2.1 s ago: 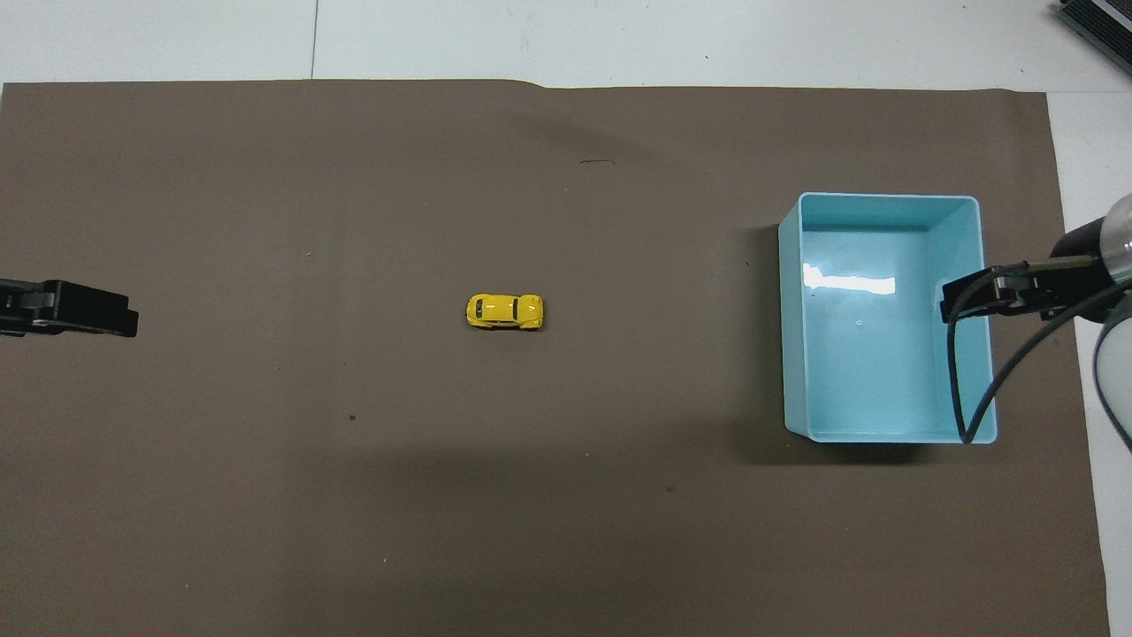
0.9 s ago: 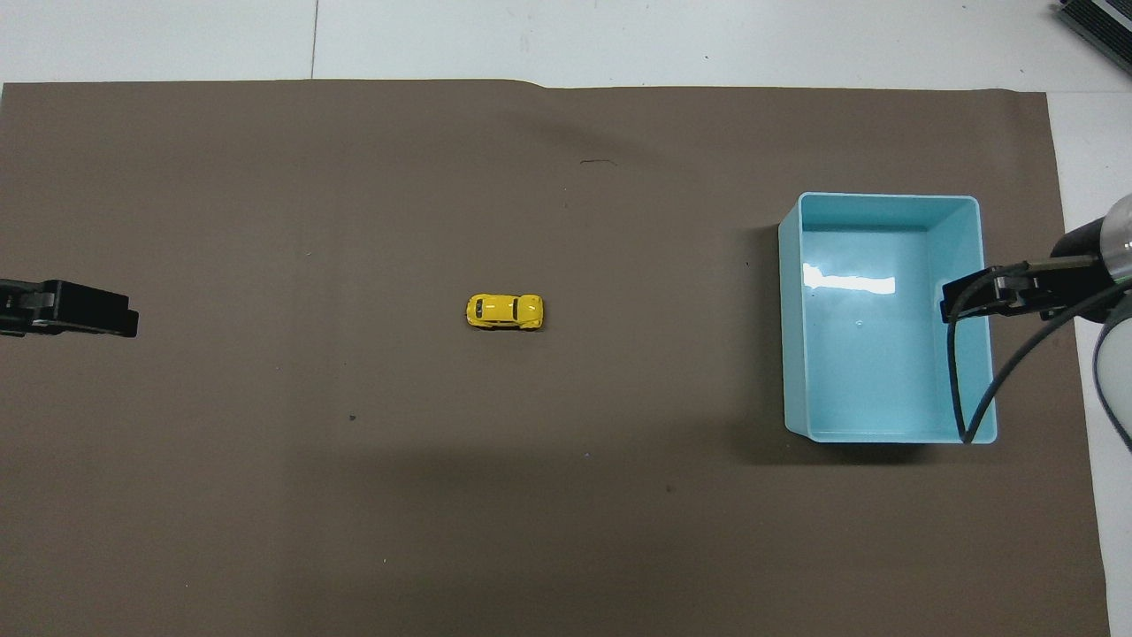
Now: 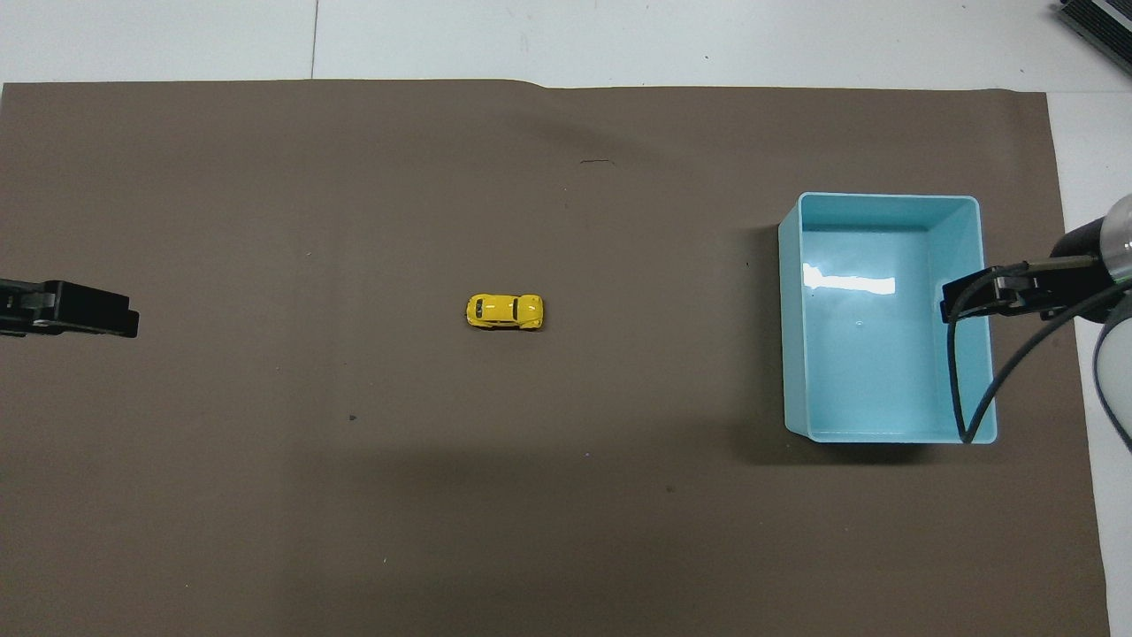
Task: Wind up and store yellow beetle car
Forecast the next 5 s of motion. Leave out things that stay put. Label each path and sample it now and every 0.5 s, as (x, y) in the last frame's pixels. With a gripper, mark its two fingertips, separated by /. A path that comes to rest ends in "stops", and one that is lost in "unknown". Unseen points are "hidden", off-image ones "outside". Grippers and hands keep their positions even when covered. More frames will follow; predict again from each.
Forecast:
robot's left gripper: (125, 323)/(18, 324) (132, 327)/(26, 327) (140, 332)/(36, 334) (146, 328)/(42, 346) (152, 318)/(56, 366) (197, 304)/(125, 376) (267, 283)/(232, 365) (365, 255)/(360, 335) (424, 248)/(431, 320) (478, 266)/(485, 331) (501, 279)/(506, 340)

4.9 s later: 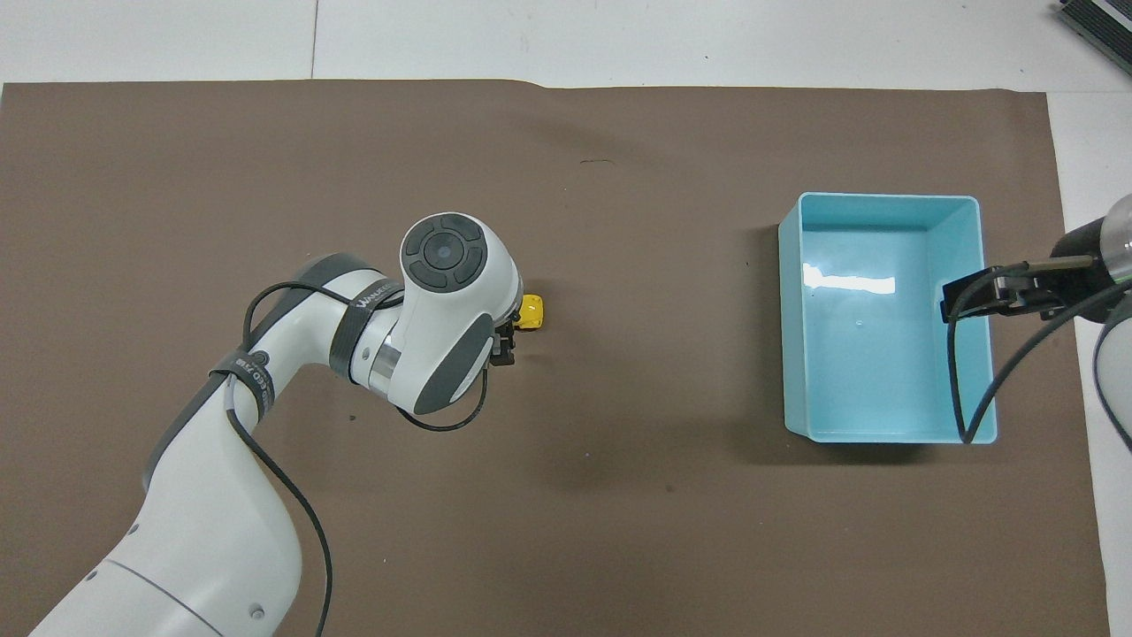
yellow beetle toy car: (504, 311) (504, 311) (503, 310) (478, 308) (415, 300) (397, 297) (431, 301) (630, 313) (724, 318) (739, 320) (743, 320)
robot's left gripper: (501, 279)/(506, 341) (497, 280)/(503, 334) (499, 293)/(502, 322) (480, 293)/(482, 322) (409, 284)/(409, 313) (389, 281)/(389, 310) (383, 255)/(384, 314) (375, 242)/(376, 304) (371, 234)/(372, 297) (353, 212)/(355, 278) (329, 197)/(326, 267)

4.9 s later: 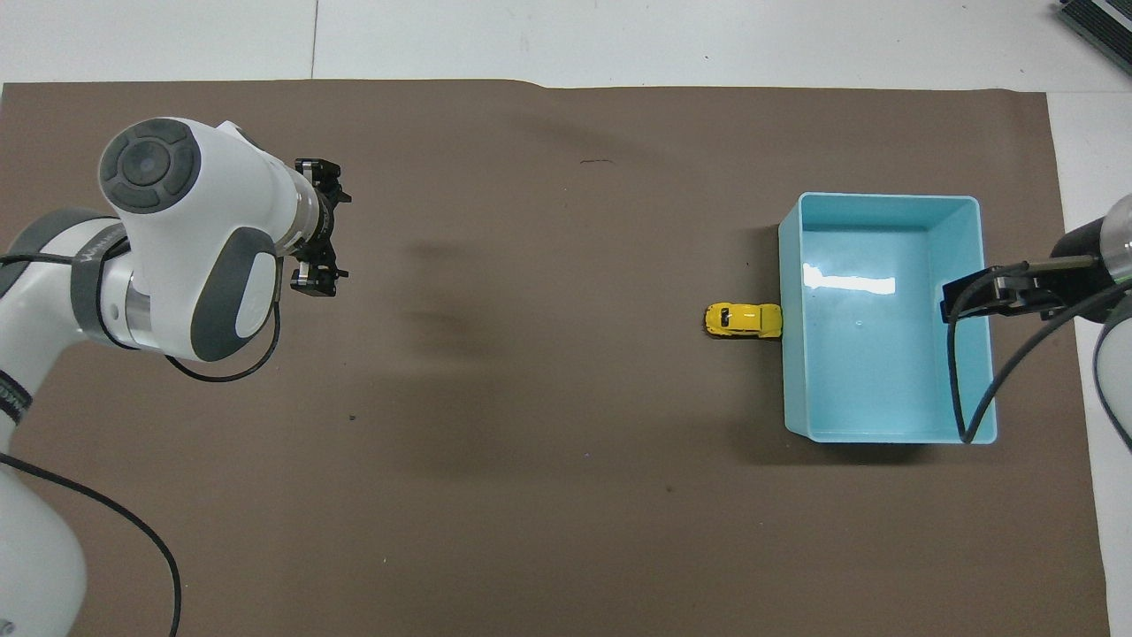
robot's left gripper: (340, 200)/(338, 269) (307, 195)/(292, 265) (268, 202)/(232, 270) (238, 221)/(176, 273) (208, 256)/(127, 282) (190, 278)/(101, 289) (182, 280)/(84, 288) (153, 297)/(51, 297) (167, 295)/(69, 296) (149, 296)/(47, 298) (143, 299)/(41, 302)
robot's right gripper: (1042, 309)/(950, 311) (1044, 308)/(951, 311) (1040, 308)/(948, 311) (1027, 307)/(934, 304) (987, 325)/(898, 292) (957, 340)/(880, 282) (894, 346)/(841, 267) (845, 333)/(821, 248) (798, 327)/(784, 250) (771, 325)/(761, 256) (755, 335)/(750, 272)

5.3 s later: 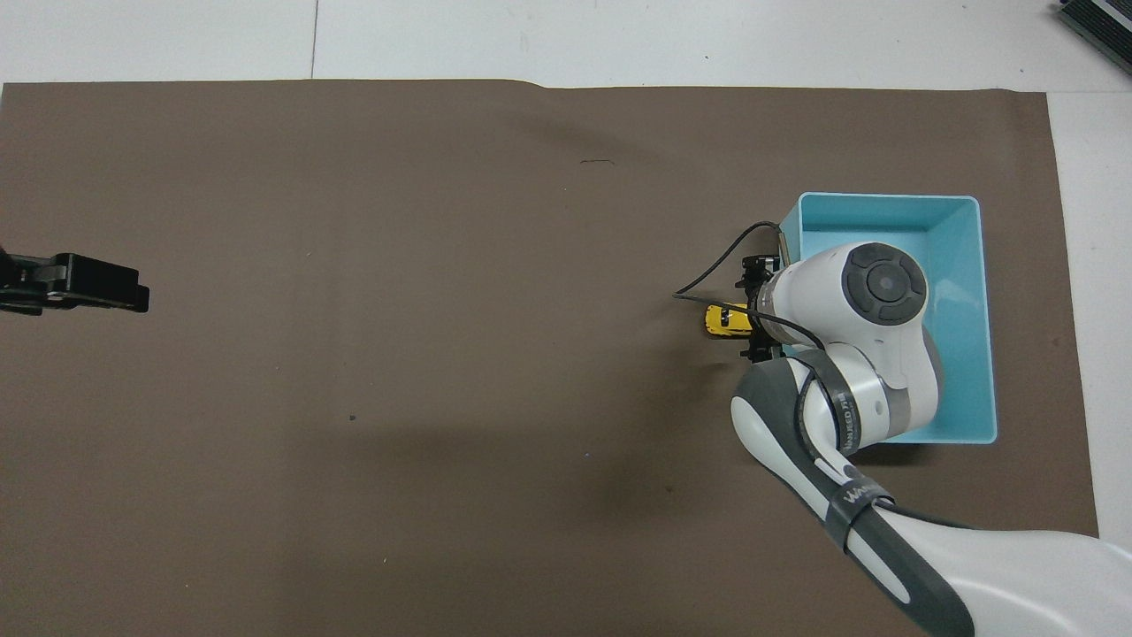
yellow beetle toy car: (743, 320) (743, 320) (742, 321) (747, 311) (752, 300) (752, 296) (771, 306) (829, 304) (889, 302) (911, 310) (906, 328)
robot's left gripper: (136, 298)/(34, 302) (134, 298)/(32, 302) (132, 298)/(30, 302) (125, 297)/(23, 303) (125, 297)/(23, 303) (124, 297)/(22, 303) (121, 299)/(17, 303) (128, 300)/(24, 303) (124, 308)/(20, 312) stops
robot's right gripper: (749, 348)/(744, 287) (744, 353)/(740, 293) (738, 339)/(736, 308) (743, 328)/(741, 296) (748, 317)/(745, 283) (749, 312)/(744, 276) (768, 327)/(750, 294) (837, 320)/(809, 294) (898, 316)/(863, 299) (935, 318)/(897, 314) (922, 335)/(886, 334)

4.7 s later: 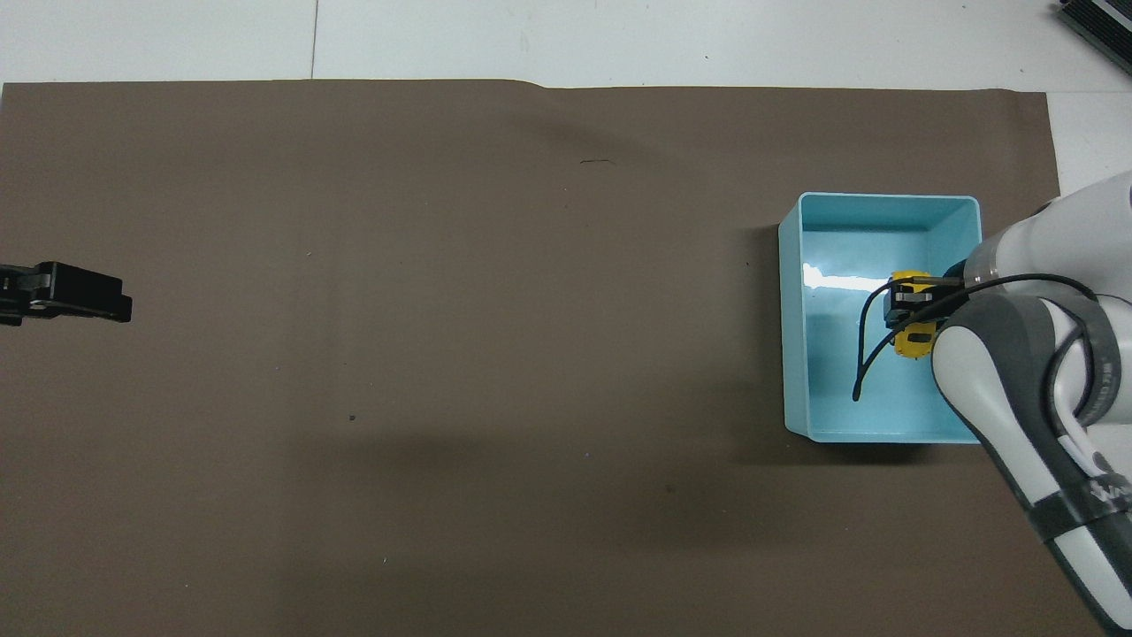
yellow beetle toy car: (913, 313) (903, 334) (877, 340) (864, 341) stops
robot's right gripper: (930, 323)/(892, 320) (921, 340)/(886, 340) (893, 347)/(860, 346) (886, 348)/(849, 349) (913, 320)/(851, 323) (948, 294)/(880, 299) (953, 290)/(878, 291) (1010, 285)/(925, 283) (1031, 283)/(942, 282) (1055, 293)/(962, 293) (1057, 300)/(963, 301)

